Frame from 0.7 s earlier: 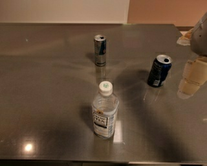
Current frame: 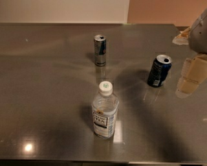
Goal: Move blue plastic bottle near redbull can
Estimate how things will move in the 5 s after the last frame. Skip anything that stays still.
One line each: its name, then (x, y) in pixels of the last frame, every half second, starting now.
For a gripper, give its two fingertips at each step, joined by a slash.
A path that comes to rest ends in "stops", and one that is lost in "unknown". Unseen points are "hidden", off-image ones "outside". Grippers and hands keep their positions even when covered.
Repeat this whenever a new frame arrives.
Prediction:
clear plastic tea bottle with white cap: (105, 111) (105, 111) (105, 111) (105, 111) (105, 111) (105, 111) (105, 112) (105, 109) (107, 99) (111, 80) (111, 63)
robot gripper: (173, 41)/(180, 96) (153, 43)/(167, 99) (134, 49)/(154, 110) (116, 59)/(139, 123) (103, 67)/(129, 134) (98, 72)/(124, 137) (96, 83)/(115, 129) (97, 89)/(108, 116) (99, 79)/(108, 105) (105, 61)/(111, 82) (107, 45)/(111, 63)

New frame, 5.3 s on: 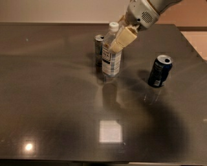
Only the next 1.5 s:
clear plastic tea bottle with white cap: (112, 51) (113, 50) (114, 48) (114, 47)
robot gripper: (108, 35)/(110, 51) (109, 34)/(111, 49) (111, 33)/(112, 47) (111, 33)/(112, 45)

